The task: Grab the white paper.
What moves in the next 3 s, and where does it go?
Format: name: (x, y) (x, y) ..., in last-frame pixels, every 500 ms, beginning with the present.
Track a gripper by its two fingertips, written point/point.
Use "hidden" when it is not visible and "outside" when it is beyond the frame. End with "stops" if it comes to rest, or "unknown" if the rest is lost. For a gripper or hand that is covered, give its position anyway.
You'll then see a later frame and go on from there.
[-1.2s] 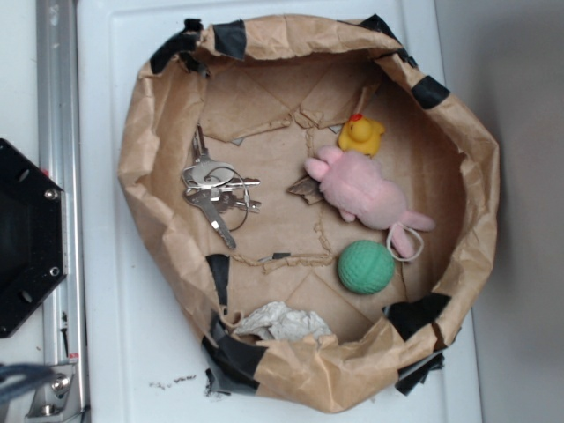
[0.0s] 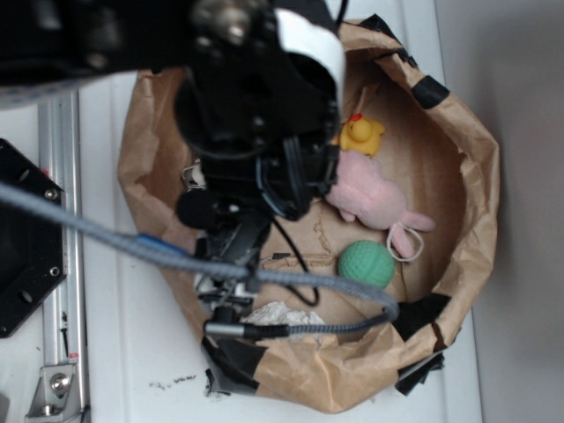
black robot gripper: (220, 199)/(304, 208) (239, 234)/(319, 248) (257, 268)/(333, 289) (266, 289)/(334, 309) (270, 300)/(326, 315) (273, 311)/(317, 322) (275, 317)/(312, 326)

